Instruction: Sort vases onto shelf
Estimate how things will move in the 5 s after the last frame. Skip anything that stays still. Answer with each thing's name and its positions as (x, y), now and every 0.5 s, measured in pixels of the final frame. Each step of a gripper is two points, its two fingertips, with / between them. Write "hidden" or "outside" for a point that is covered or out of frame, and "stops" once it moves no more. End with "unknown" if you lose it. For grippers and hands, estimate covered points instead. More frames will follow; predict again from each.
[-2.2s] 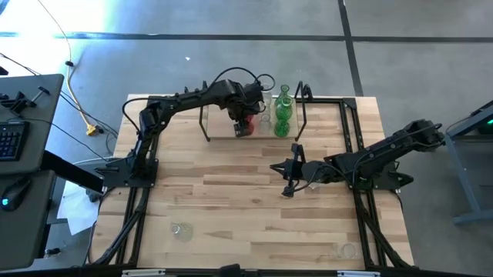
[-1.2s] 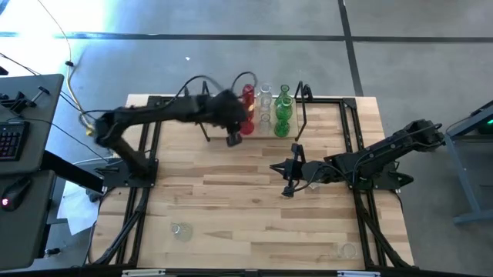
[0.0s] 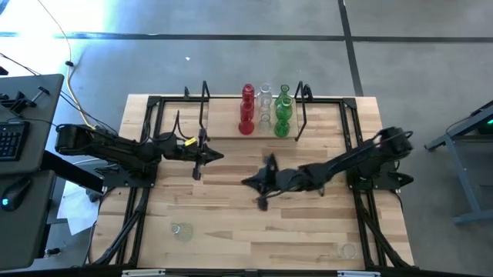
clear bulbous glass vase: (182, 232) (182, 232) (182, 232) (182, 232) (182, 232) (182, 231) (182, 231) (181, 230) (183, 228) (191, 218) (201, 206)
robot's left gripper: (225, 156)/(225, 156) (223, 155)/(223, 155) (223, 155)/(223, 155) (223, 156)/(223, 156) (223, 155)/(223, 155) (223, 154)/(223, 154) (223, 155)/(223, 155) (223, 155)/(223, 155) (220, 152)/(220, 152) (212, 147)/(212, 147) (208, 145)/(208, 145)
robot's right gripper: (242, 182)/(242, 182) (203, 216)/(203, 203) (183, 235)/(182, 220) (181, 233)/(179, 219) (179, 233)/(177, 217) (179, 236)/(176, 219) (175, 238)/(173, 224) (174, 234)/(173, 228) (174, 229)/(173, 225) (184, 221)/(184, 218) (187, 207)/(187, 204)

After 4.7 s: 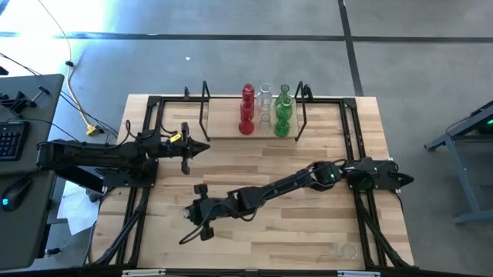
clear bulbous glass vase: (194, 214) (205, 201) (216, 177) (227, 153) (228, 147) (227, 145) (228, 145) (228, 146) (229, 146) (230, 145) (229, 139)
robot's left gripper: (210, 147)/(210, 147) (208, 144)/(208, 144) (207, 140)/(207, 140) (207, 146)/(207, 146) (209, 143)/(209, 145) (213, 141)/(216, 148) (220, 148)/(225, 156) (220, 139)/(228, 147) (224, 135)/(232, 144) (231, 138)/(233, 142) (230, 133)/(232, 136)
robot's right gripper: (185, 214)/(185, 211) (194, 200)/(195, 197) (219, 164)/(220, 161) (221, 149)/(222, 145) (223, 144)/(226, 137) (229, 146)/(232, 136) (254, 161)/(254, 160) (258, 166)/(258, 165) stops

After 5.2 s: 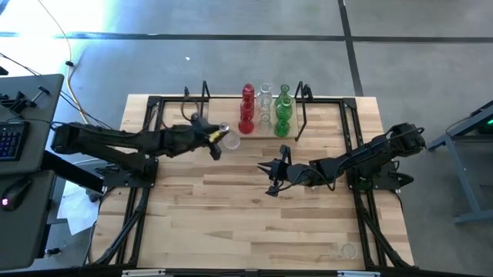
clear bulbous glass vase: (229, 136) (224, 111) (229, 98) stops
robot's left gripper: (226, 127)/(229, 130) (220, 96)/(223, 99) (227, 85)/(230, 88) (230, 84)/(233, 86) (229, 84)/(232, 87) (232, 88)/(235, 90) (233, 88)/(236, 91) (233, 88)/(235, 91) (232, 88)/(236, 92) (229, 87)/(235, 93) (227, 85)/(233, 91)

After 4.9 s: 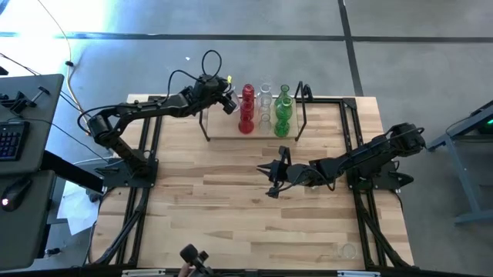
robot's left gripper: (226, 84)/(233, 91) (231, 81)/(237, 89) (241, 88)/(243, 91) (240, 90)/(240, 90) (237, 88)/(237, 88) (235, 89)/(235, 89) (236, 105)/(236, 105) (228, 144)/(228, 144) (223, 156)/(223, 156) (223, 156)/(223, 156) (223, 160)/(223, 160)
robot's right gripper: (257, 169)/(257, 167) (257, 169)/(257, 168) (257, 169)/(257, 168) (257, 169)/(257, 168) (257, 170)/(258, 168) (257, 170)/(258, 168) (258, 171)/(258, 170) (262, 183)/(263, 182) (287, 208)/(289, 202) (329, 244)/(339, 234) (345, 253)/(356, 245)

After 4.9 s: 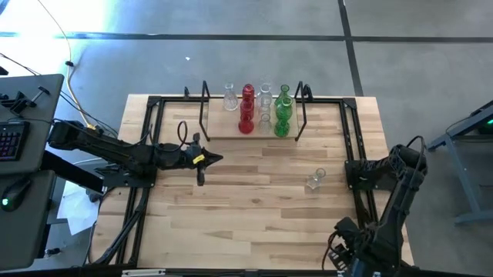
robot's left gripper: (223, 158)/(223, 158) (223, 161)/(223, 161) (223, 161)/(223, 161) (216, 157)/(216, 157) (210, 153)/(210, 153) (210, 151)/(210, 151) (210, 156)/(210, 156) (210, 161)/(210, 161) (209, 167)/(209, 167) (208, 166)/(208, 166) (219, 165)/(219, 170)
robot's right gripper: (344, 250)/(356, 242) (343, 256)/(354, 248) (329, 248)/(335, 240) (276, 202)/(278, 192) (246, 167)/(245, 158) (243, 155)/(243, 147) (239, 162)/(238, 151) (234, 165)/(233, 151) (240, 168)/(239, 161) (235, 190)/(235, 189) (237, 177)/(237, 177)

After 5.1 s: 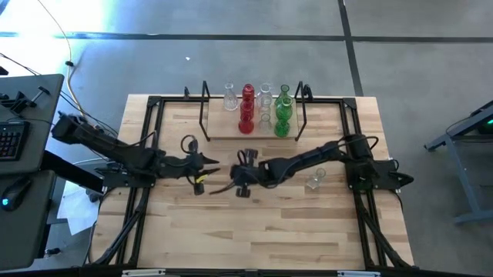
small clear glass vase: hidden hidden (242, 164) (239, 154) (236, 150) (236, 150) (235, 149) (234, 148) hidden hidden (233, 102)
robot's left gripper: (219, 163)/(220, 169) (211, 148)/(212, 156) (212, 138)/(212, 147) (219, 140)/(219, 148) (224, 139)/(225, 152) (231, 139)/(231, 151) (232, 141)/(231, 150) (220, 138)/(220, 148) (220, 116)/(220, 126) (220, 105)/(220, 115) (225, 99)/(225, 109)
robot's right gripper: (235, 172)/(235, 172) (227, 166)/(227, 166) (241, 166)/(241, 166) (238, 151)/(238, 151) stops

